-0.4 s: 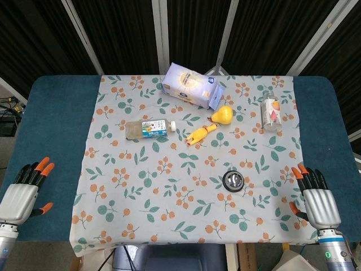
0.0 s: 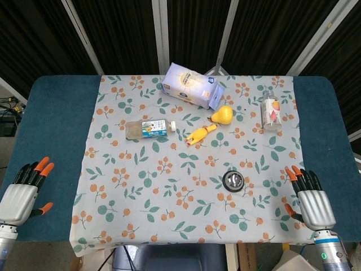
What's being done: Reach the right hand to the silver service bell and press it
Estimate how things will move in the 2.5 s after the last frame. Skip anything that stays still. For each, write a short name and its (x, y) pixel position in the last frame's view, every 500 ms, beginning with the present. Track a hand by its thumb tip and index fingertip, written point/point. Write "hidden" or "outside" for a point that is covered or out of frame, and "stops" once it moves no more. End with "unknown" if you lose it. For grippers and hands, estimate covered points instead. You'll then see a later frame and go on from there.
right robot hand: (286, 204)/(287, 169) (264, 195)/(256, 170) (246, 193)/(236, 171) (243, 194)/(233, 172) (245, 196)/(234, 173) (245, 193)/(235, 168)

